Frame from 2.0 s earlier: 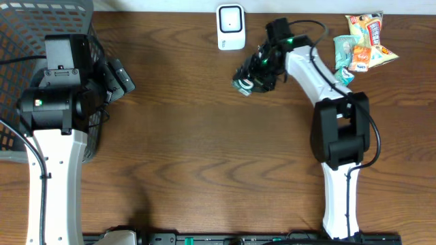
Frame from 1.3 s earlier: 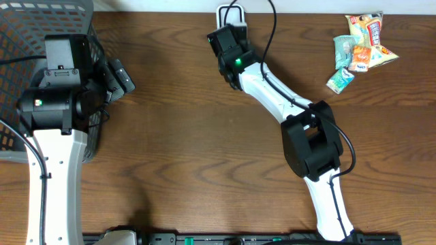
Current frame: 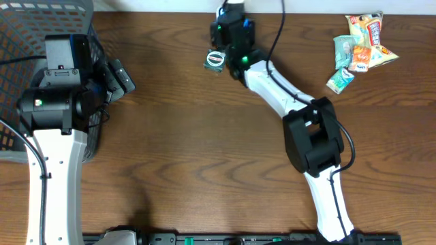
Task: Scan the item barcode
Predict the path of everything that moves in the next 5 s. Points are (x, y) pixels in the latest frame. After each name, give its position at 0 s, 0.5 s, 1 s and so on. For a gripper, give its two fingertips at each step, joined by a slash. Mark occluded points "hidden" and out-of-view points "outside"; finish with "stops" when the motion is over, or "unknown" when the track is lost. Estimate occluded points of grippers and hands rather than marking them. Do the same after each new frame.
dark square packet with white ring logo: (215, 61) hidden hidden hidden (217, 63) hidden hidden hidden (226, 82) (236, 86) (246, 91)
robot's right gripper: (216, 26)/(242, 24) (199, 48)/(221, 50) (208, 63)/(227, 65) (227, 83)/(247, 83) (214, 55)/(240, 58) (195, 49)/(220, 50) (204, 63)/(228, 57) (209, 64)/(227, 59) (217, 72)/(230, 69) (241, 92)/(267, 78) (233, 107)/(260, 96)

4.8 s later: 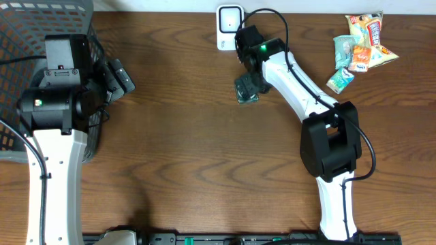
dark square packet with white ring logo: (246, 91) hidden (246, 94) (253, 90) (263, 86) (263, 88) (267, 88) (280, 85) (280, 85) (276, 80) (272, 76)
robot's right gripper: (246, 96)/(273, 82) (231, 105)/(238, 103) (229, 106)/(229, 106) (259, 96)/(259, 96) (260, 73)/(260, 73) (243, 82)/(243, 82) (281, 98)/(281, 98) (270, 65)/(300, 70) (267, 83)/(294, 92) (271, 85)/(287, 90) (263, 71)/(278, 74)

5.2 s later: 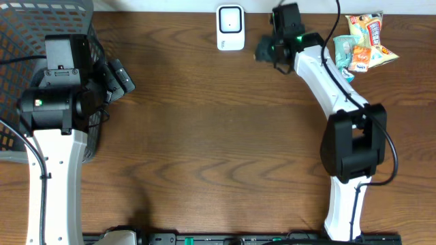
dark square packet with white ring logo: (264, 50) (242, 22) (231, 10) (240, 12) (285, 11) (346, 50) (368, 90) stops
small orange packet: (360, 59) (360, 59) (360, 59) (360, 59) (360, 59) (362, 59) (368, 72) hidden hidden (374, 72) (374, 72)
robot's right gripper: (254, 45)/(270, 47) (226, 6)/(242, 4) (219, 2)/outside (222, 10)/(237, 8) outside (365, 35)/(384, 43) (351, 49)/(383, 61) (353, 56)/(388, 71) (321, 119)/(359, 124) (319, 139)/(356, 146) (317, 143)/(354, 147)

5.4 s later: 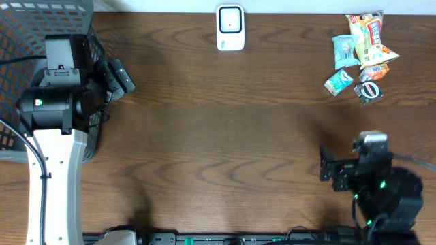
robot's right gripper: (322, 145)/(363, 141) (318, 140)/(358, 136) (317, 138)/(355, 136) stops

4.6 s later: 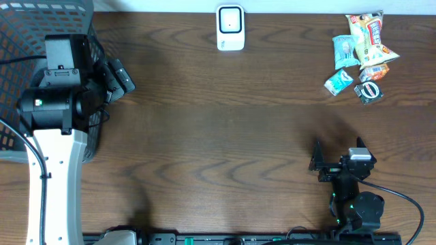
robot's left gripper: (87, 95)/(123, 76) (87, 99)/(124, 81) (87, 124)/(126, 110) (103, 138)/(143, 137) (109, 142)/(147, 143) (110, 131)/(148, 132) (117, 139)/(152, 139) (117, 138)/(152, 139) stops

